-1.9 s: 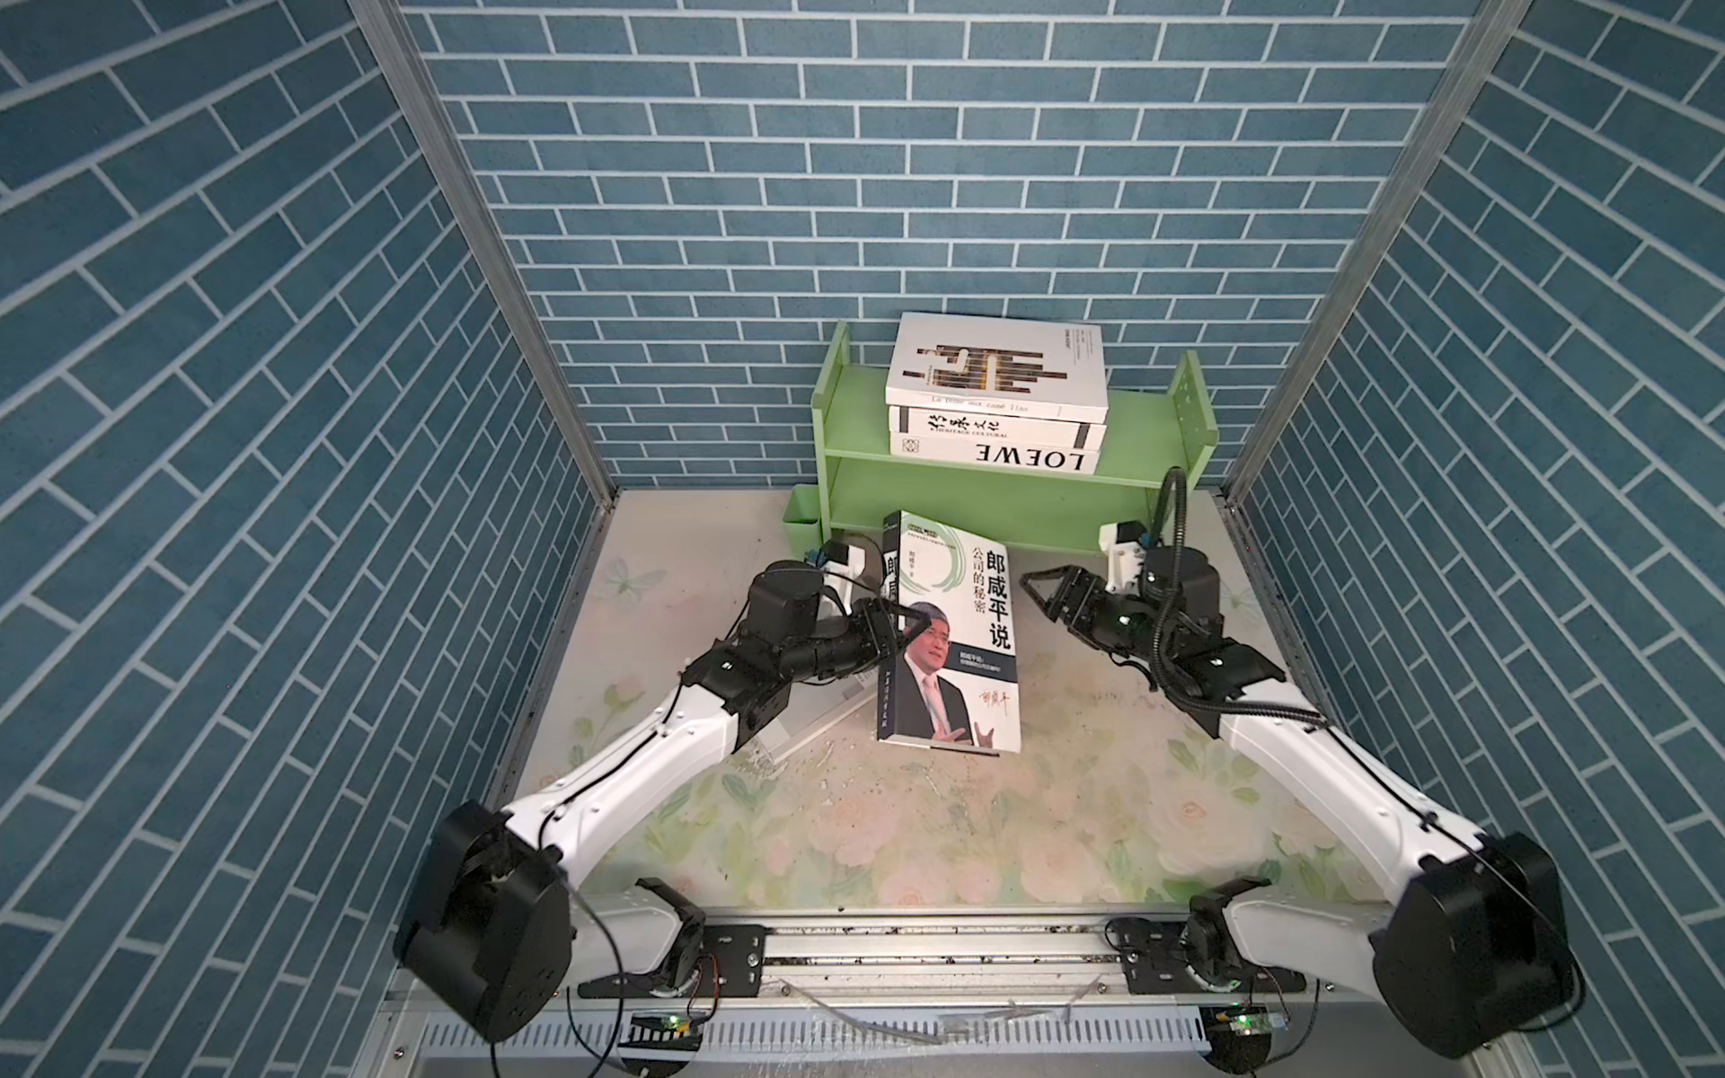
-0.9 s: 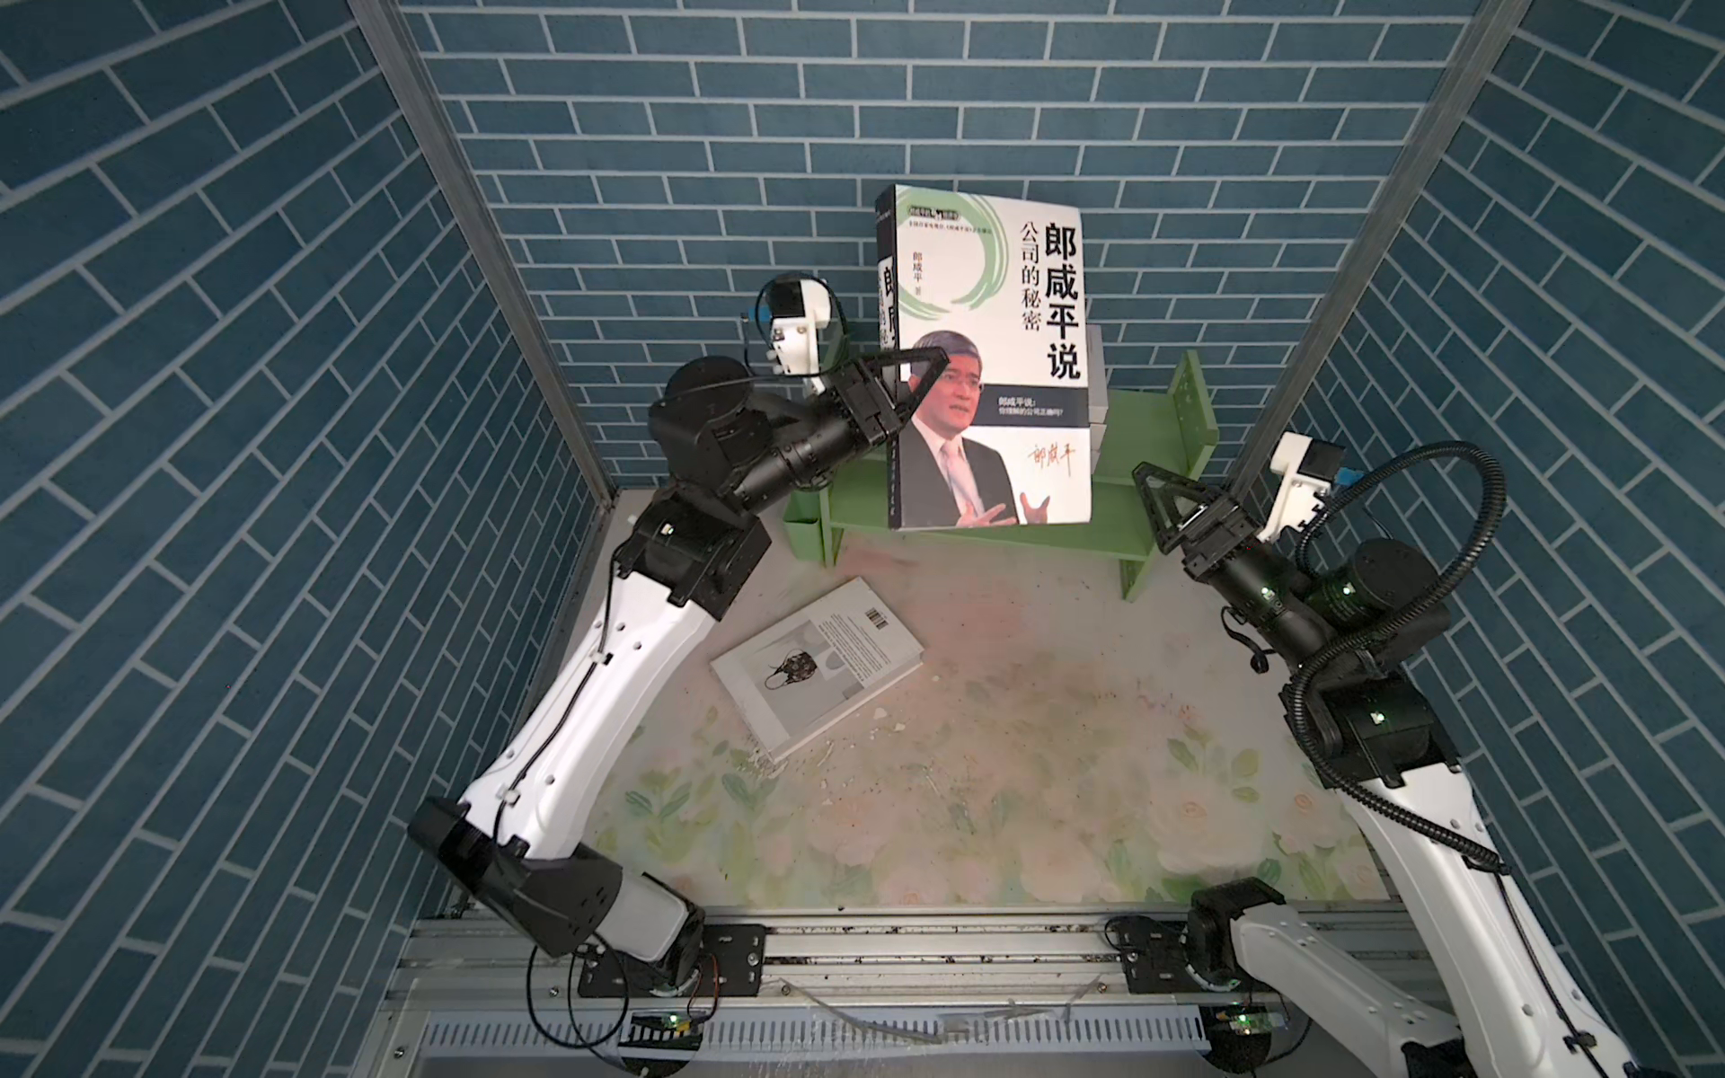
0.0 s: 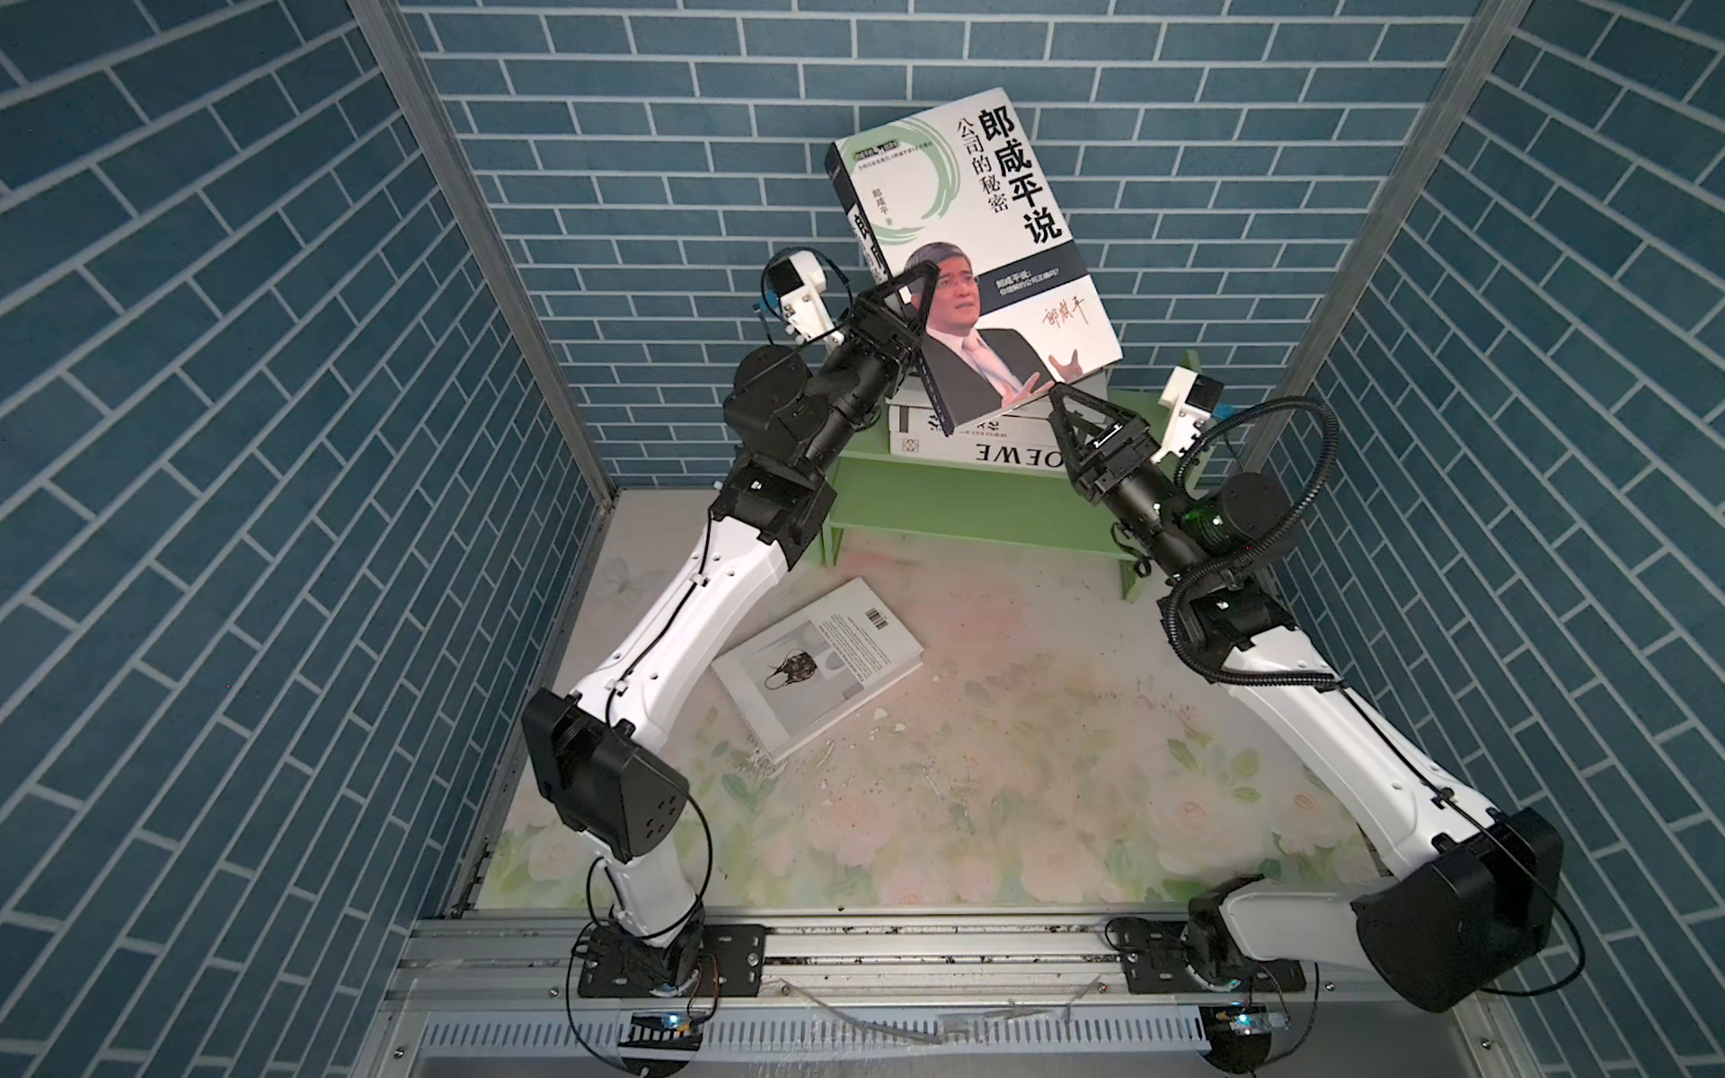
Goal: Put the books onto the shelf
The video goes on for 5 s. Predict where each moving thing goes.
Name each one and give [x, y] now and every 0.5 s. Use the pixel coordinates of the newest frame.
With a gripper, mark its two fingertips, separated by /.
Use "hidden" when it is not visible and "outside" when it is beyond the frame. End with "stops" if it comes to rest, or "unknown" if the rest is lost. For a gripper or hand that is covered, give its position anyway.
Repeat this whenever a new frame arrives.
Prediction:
book with man's portrait: [973, 259] [978, 267] [1001, 279] [995, 285] [1002, 299] [1027, 323] [1025, 345] stops
robot's left gripper: [929, 286]/[934, 268] [933, 292]/[938, 274] [957, 305]/[963, 287] [953, 311]/[960, 290] [948, 334]/[963, 301] [861, 340]/[877, 299] [870, 378]/[886, 340] [883, 365]/[889, 339] stops
robot's right gripper: [1055, 388]/[1053, 412] [1040, 380]/[1032, 399] [1041, 362]/[1033, 382] [1034, 365]/[1027, 379] [1040, 374]/[1036, 387] [1071, 384]/[1069, 399] [1091, 391]/[1086, 405] [1092, 396]/[1085, 410] [1093, 391]/[1085, 407] [1100, 388]/[1092, 404] [1100, 373]/[1090, 391]

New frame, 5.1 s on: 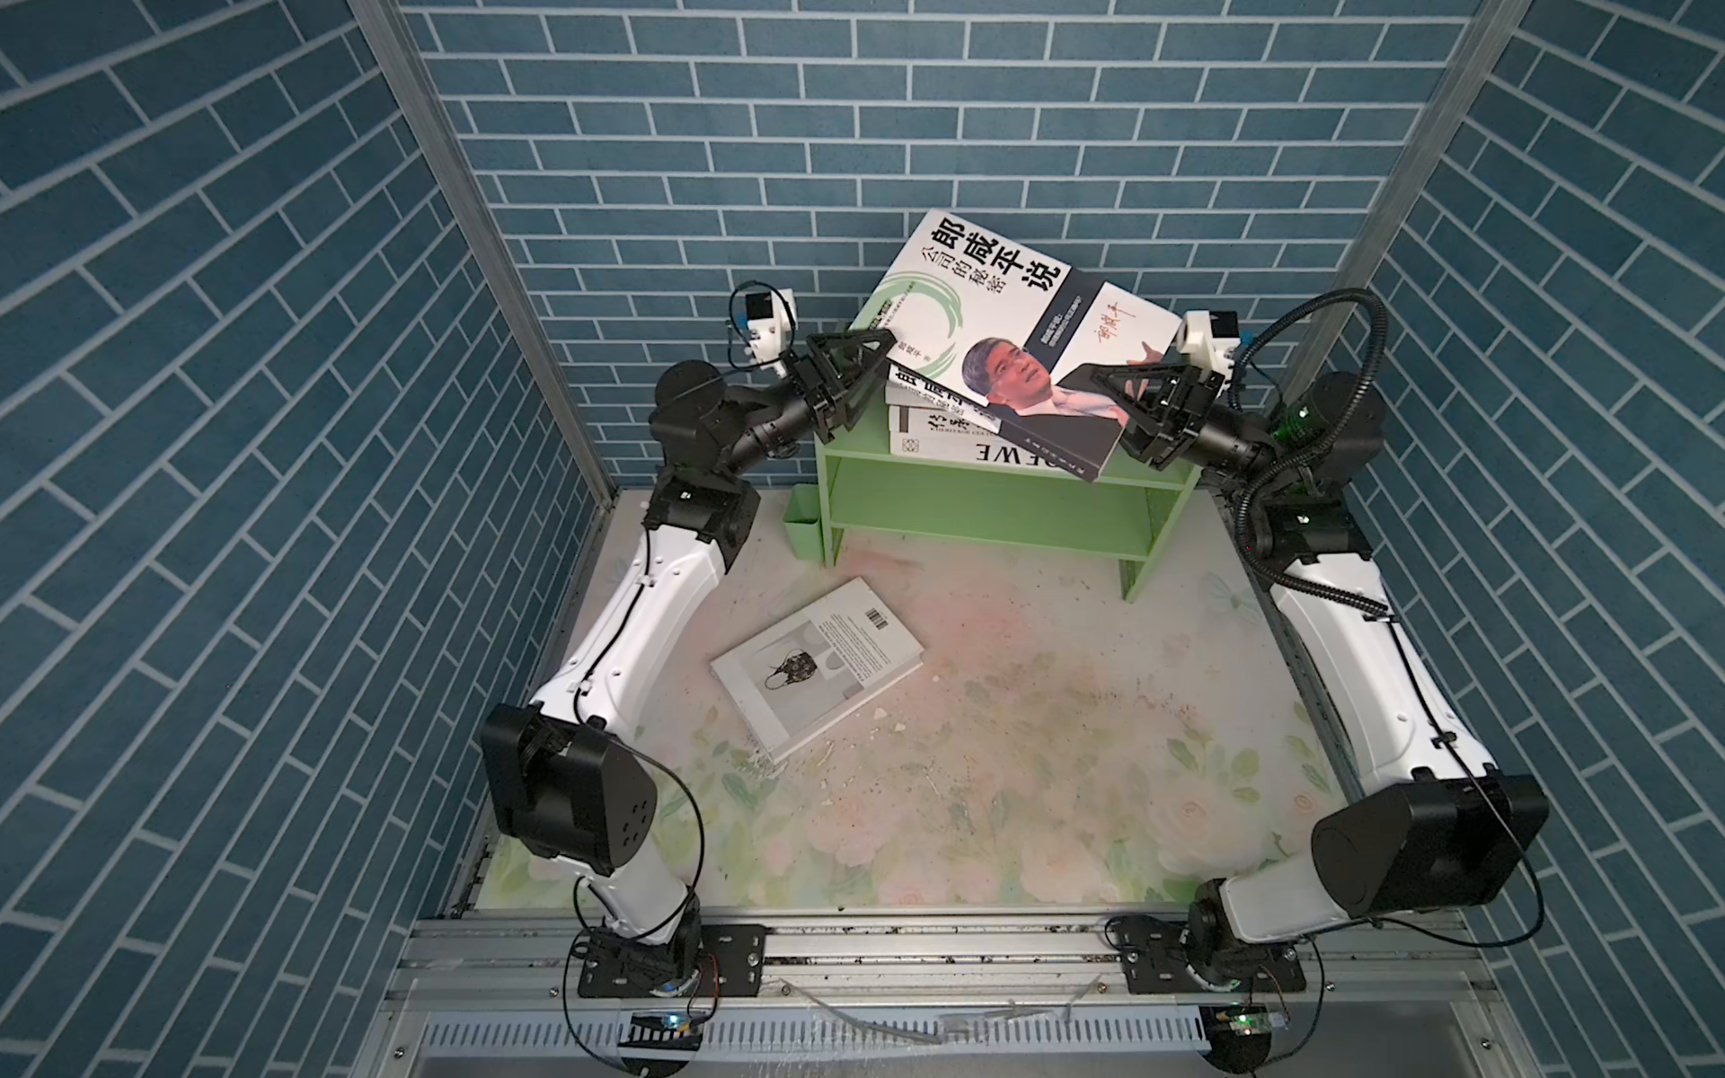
book with man's portrait: [1016, 342] [1019, 350] [1024, 337] [1022, 332] [1013, 330] [1011, 317] [1004, 307] [1003, 307] [1000, 318] [1000, 326] [1000, 332]
robot's left gripper: [891, 363]/[891, 337] [888, 357]/[889, 336] [889, 355]/[889, 331] [898, 345]/[897, 317] [901, 342]/[900, 319] [903, 316]/[902, 298] [904, 312]/[904, 294] [906, 314]/[907, 295] [907, 325]/[909, 304] [909, 327]/[912, 306] [910, 341]/[914, 314]
robot's right gripper: [1098, 373]/[1088, 392] [1113, 362]/[1100, 391] [1113, 342]/[1102, 370] [1102, 341]/[1093, 360] [1099, 335]/[1089, 356] [1109, 295]/[1095, 329] [1118, 305]/[1116, 338] [1124, 333]/[1144, 364] [1119, 335]/[1143, 364] [1090, 343]/[1118, 367] [1086, 357]/[1116, 378]

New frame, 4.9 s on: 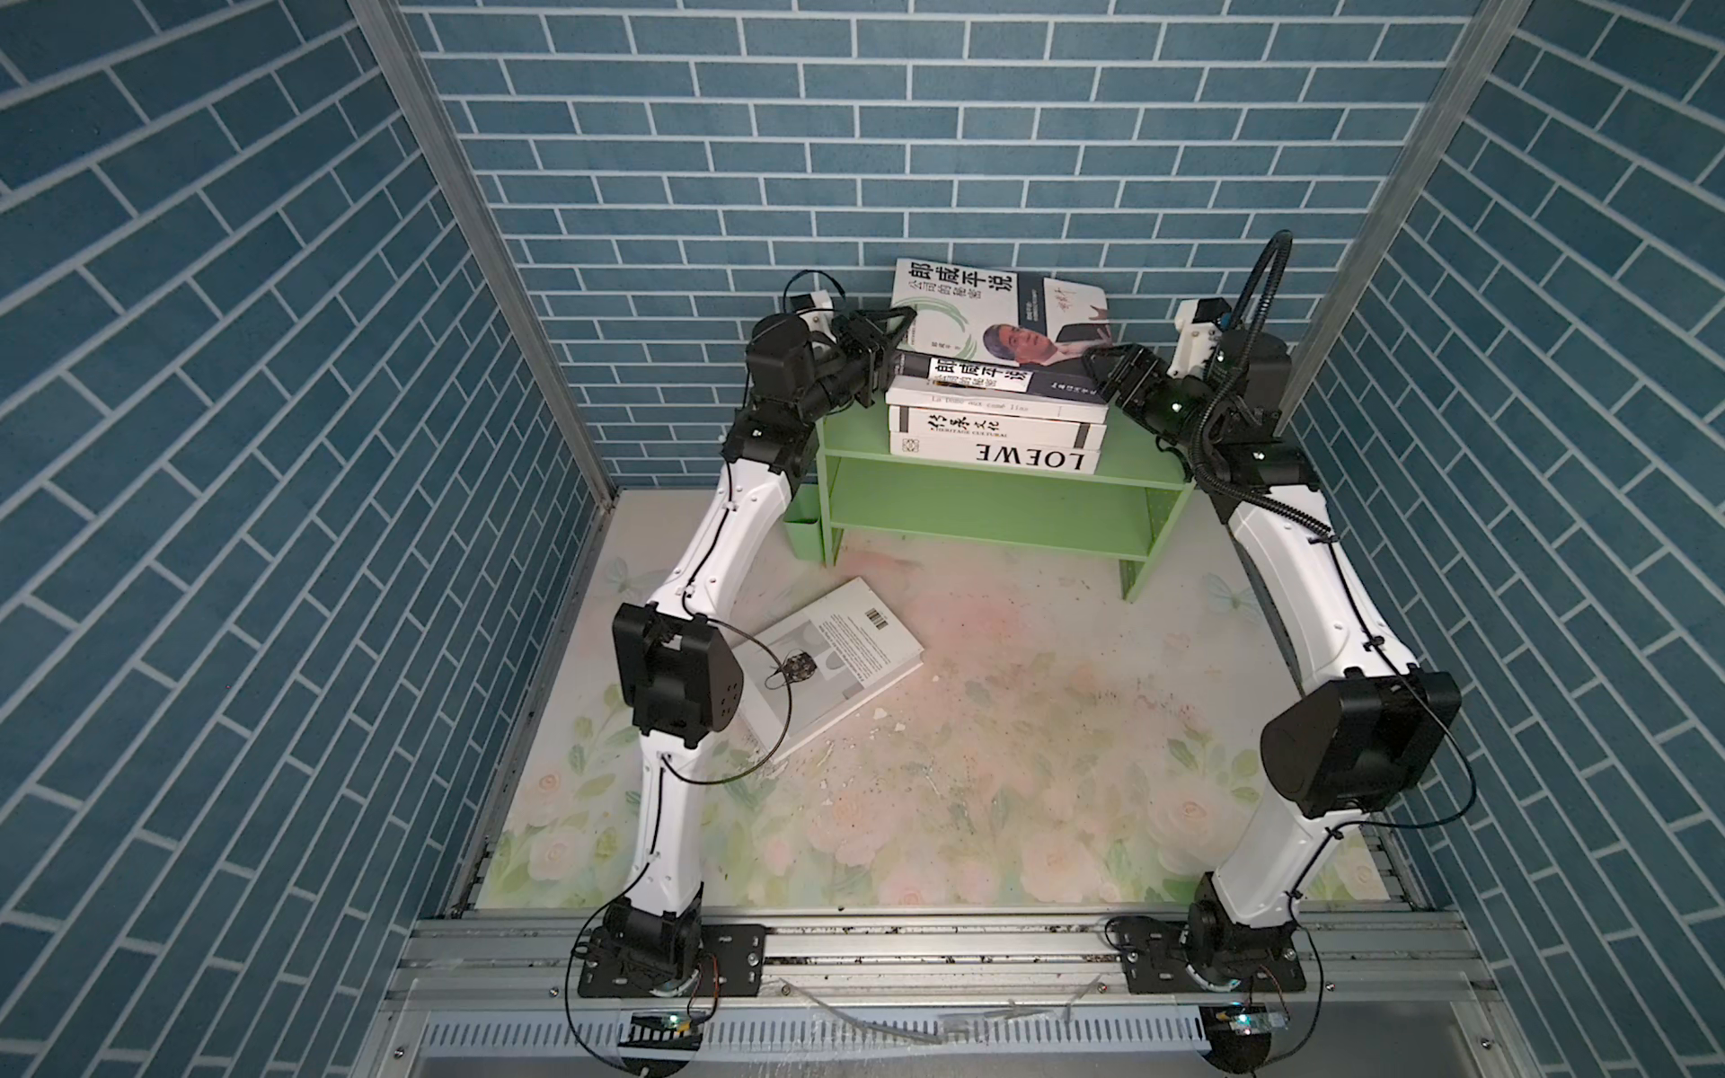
robot's left gripper: [910, 336]/[913, 311] [903, 340]/[910, 300] [872, 344]/[882, 303] [859, 336]/[880, 304] [875, 353]/[900, 325] [887, 355]/[913, 329] stops
robot's right gripper: [1085, 355]/[1115, 376] [1088, 356]/[1119, 376] [1087, 358]/[1118, 378] [1087, 350]/[1121, 371] [1101, 321]/[1135, 340] [1087, 336]/[1121, 355] [1076, 350]/[1110, 369] stops

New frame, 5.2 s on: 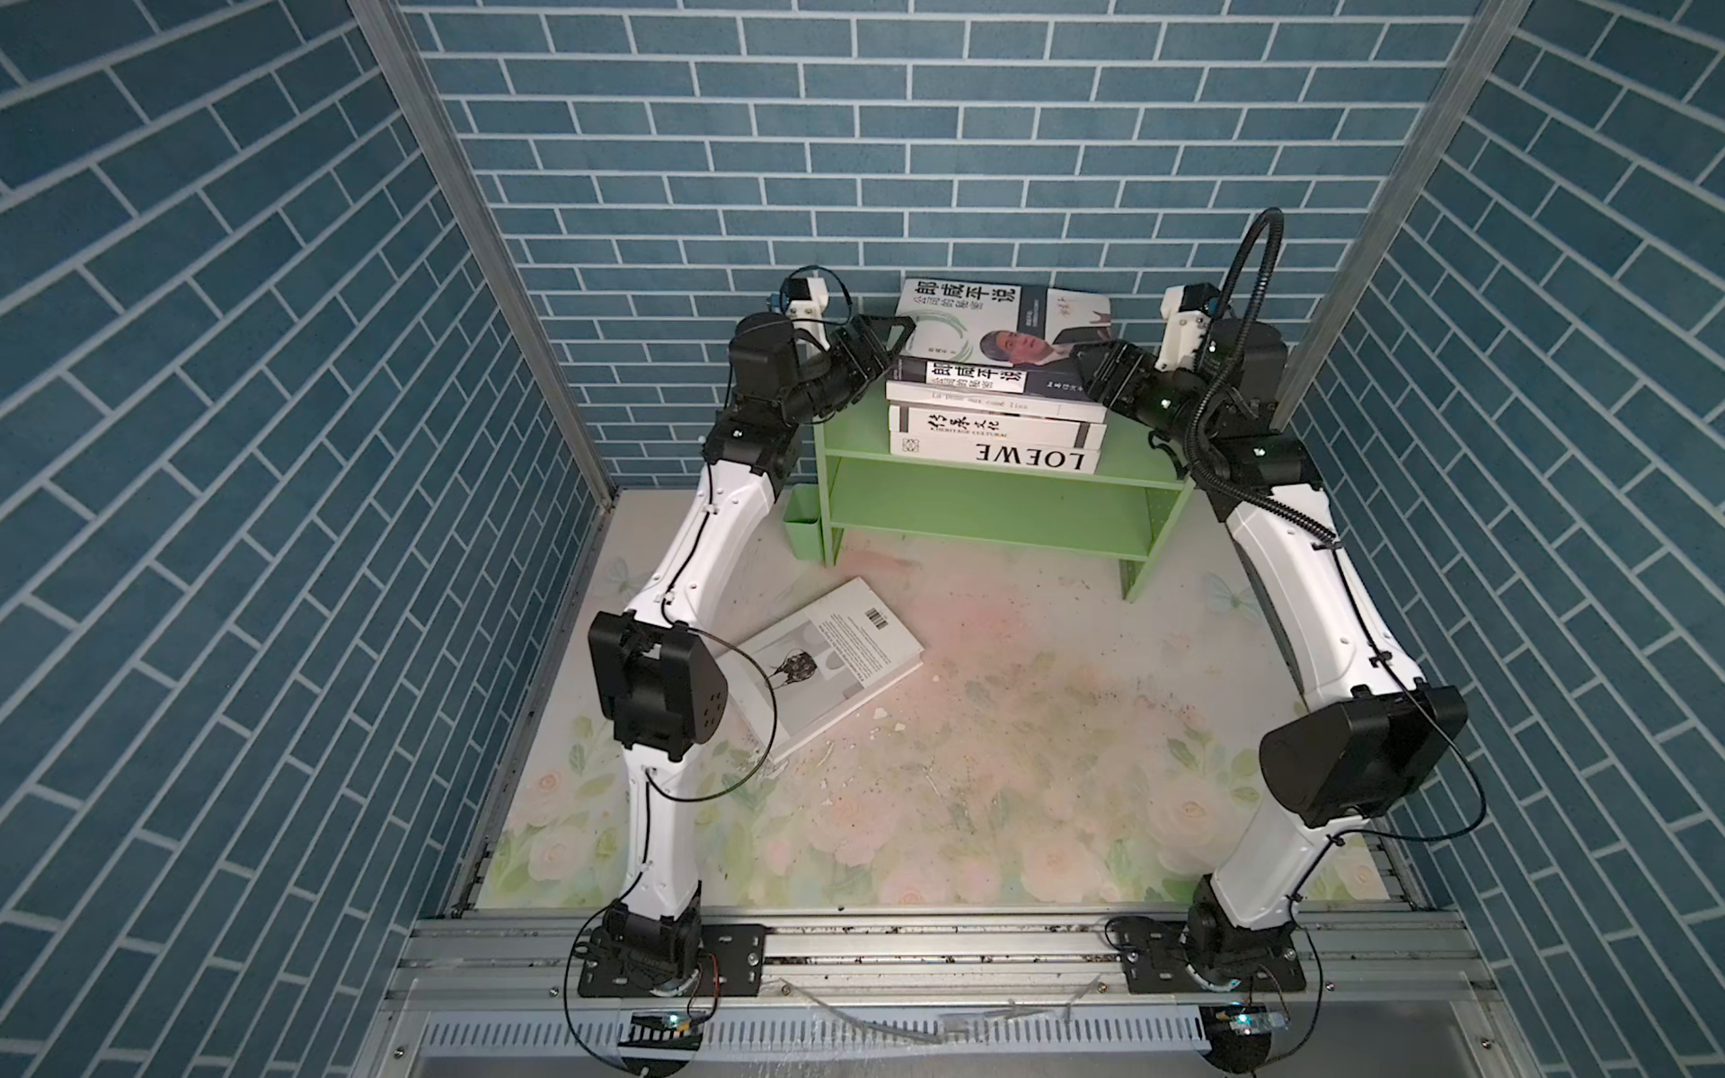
robot's left gripper: [891, 351]/[914, 324] [890, 353]/[916, 324] [884, 375]/[914, 342] [886, 388]/[916, 355] [889, 389]/[920, 356] [891, 392]/[921, 360] [891, 393]/[921, 361] [878, 396]/[913, 364] [837, 436]/[879, 410] [746, 593]/[803, 562] [703, 661]/[752, 620]
robot's right gripper: [1070, 352]/[1107, 368] [1069, 355]/[1107, 372] [1063, 371]/[1109, 392] [1059, 377]/[1104, 396] [1057, 386]/[1101, 405] [1060, 383]/[1104, 402] [1060, 385]/[1104, 404] [1072, 385]/[1119, 405] [1095, 418]/[1147, 438] [1030, 539]/[1083, 552] [954, 614]/[1001, 637]

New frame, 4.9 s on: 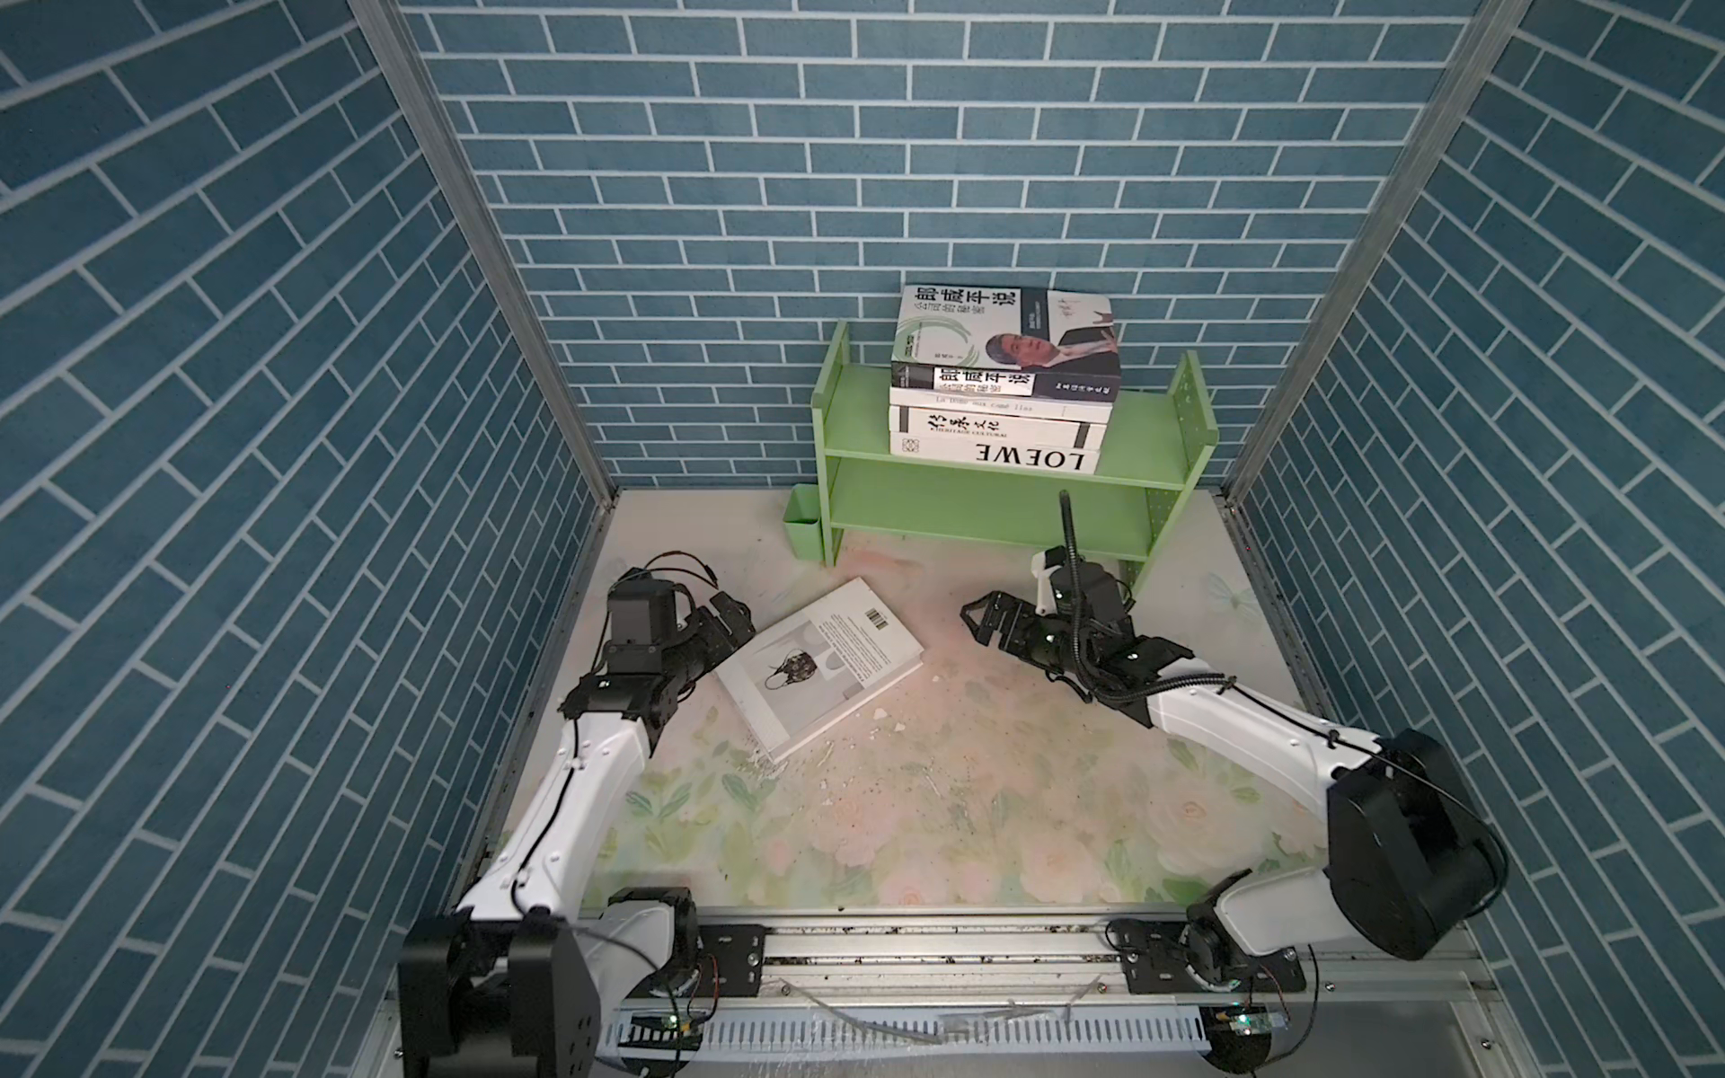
white book with handbag picture: [817, 668] [817, 668] [823, 669] [862, 672] [914, 674] [914, 674] [909, 671] [906, 665] [903, 658] [903, 653] [917, 648]
robot's left gripper: [697, 651]/[749, 611] [699, 653]/[742, 610] [714, 642]/[749, 600] [796, 697]/[834, 661] [829, 709]/[869, 675] [844, 701]/[885, 668] [852, 700]/[893, 667] [851, 688]/[891, 656] [851, 687]/[891, 654] [853, 682]/[888, 647] [859, 661]/[882, 625]
robot's right gripper: [964, 611]/[1011, 633] [927, 633]/[970, 663] [903, 641]/[943, 672] [908, 627]/[946, 659] [966, 613]/[1011, 639] [956, 653]/[992, 670] [939, 663]/[966, 676] [947, 656]/[957, 662] [953, 656]/[955, 657] [950, 645]/[951, 645] [952, 622]/[953, 623]

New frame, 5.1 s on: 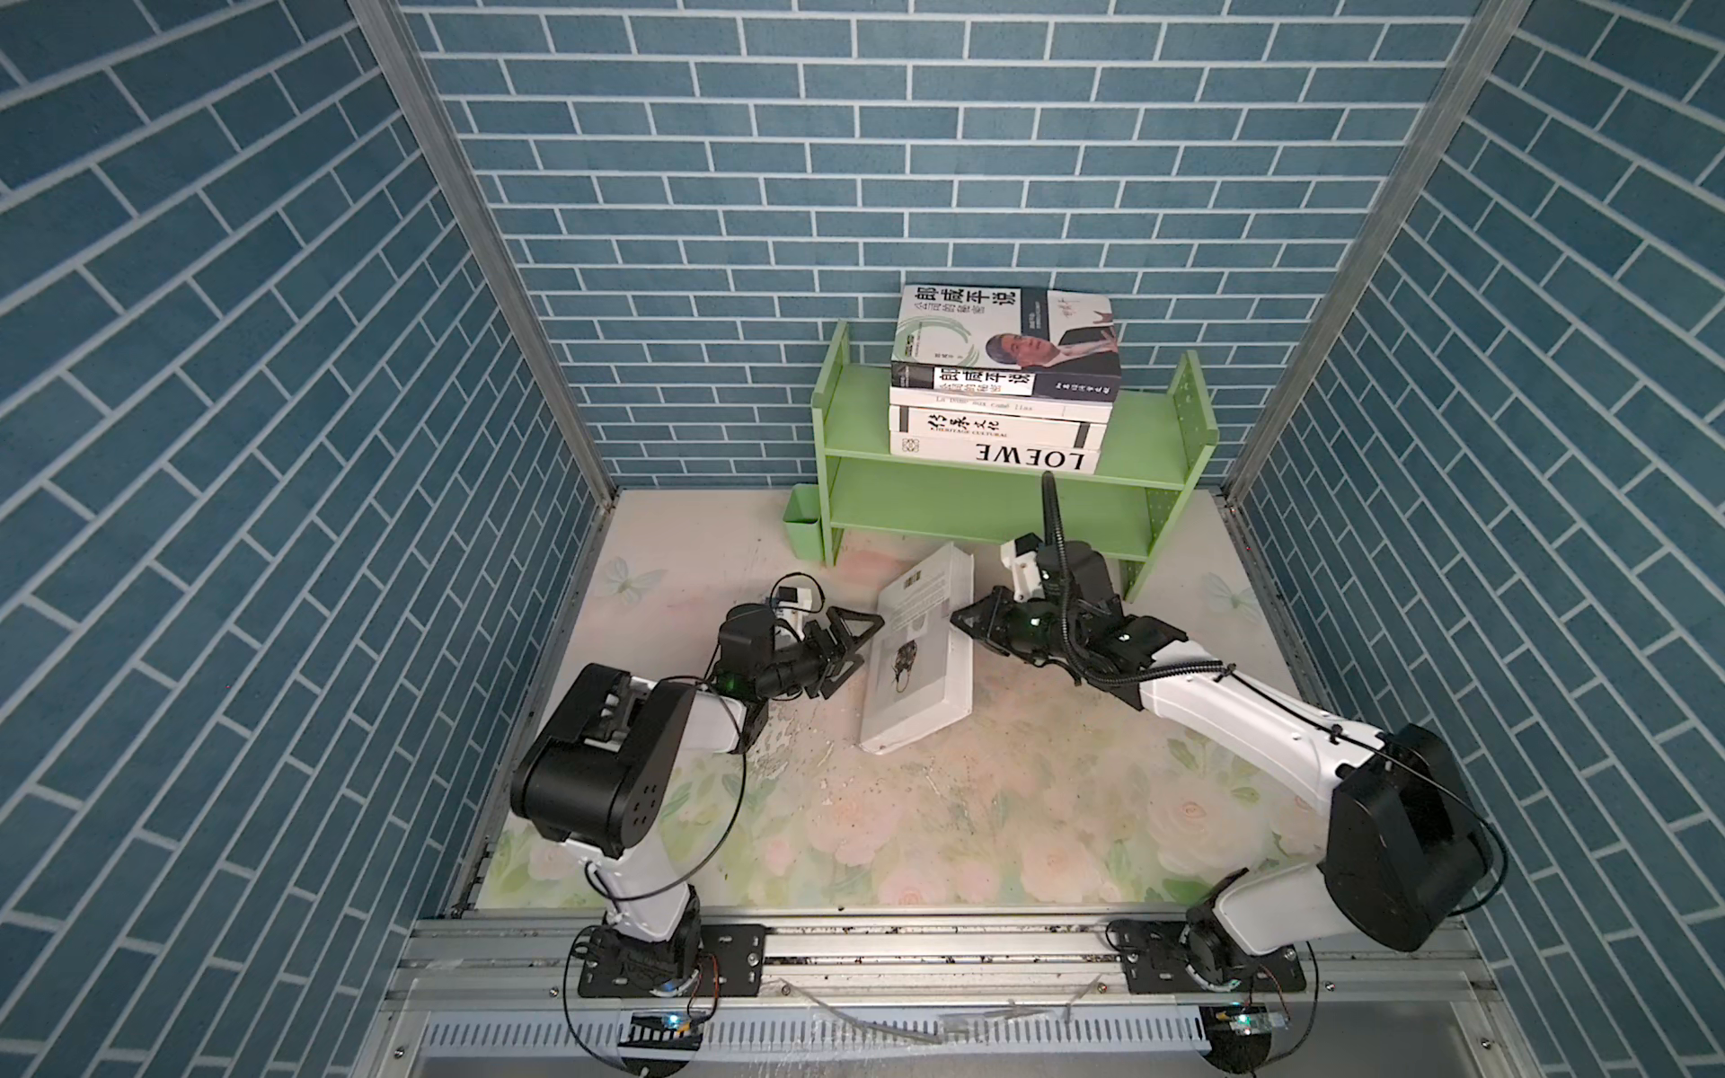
white book with handbag picture: [919, 647] [943, 676] [942, 676] [940, 676] [932, 674] [918, 662] [908, 648] [900, 633] [897, 627] [902, 634] [916, 636]
robot's left gripper: [863, 659]/[883, 623] [878, 654]/[884, 617] [864, 682]/[879, 641] [859, 699]/[891, 657] [871, 704]/[911, 664] [865, 699]/[906, 659] [880, 689]/[911, 647] [881, 695]/[905, 651] [849, 704]/[885, 662] [837, 707]/[876, 668] [856, 672]/[886, 634]
robot's right gripper: [955, 616]/[956, 617] [975, 595]/[979, 598] [981, 651]/[1010, 667] [969, 671]/[1009, 694] [953, 669]/[984, 689] [951, 658]/[972, 683] [946, 606]/[966, 629] [904, 578]/[929, 598] [825, 612]/[852, 624] [834, 634]/[868, 639] [944, 593]/[987, 601]

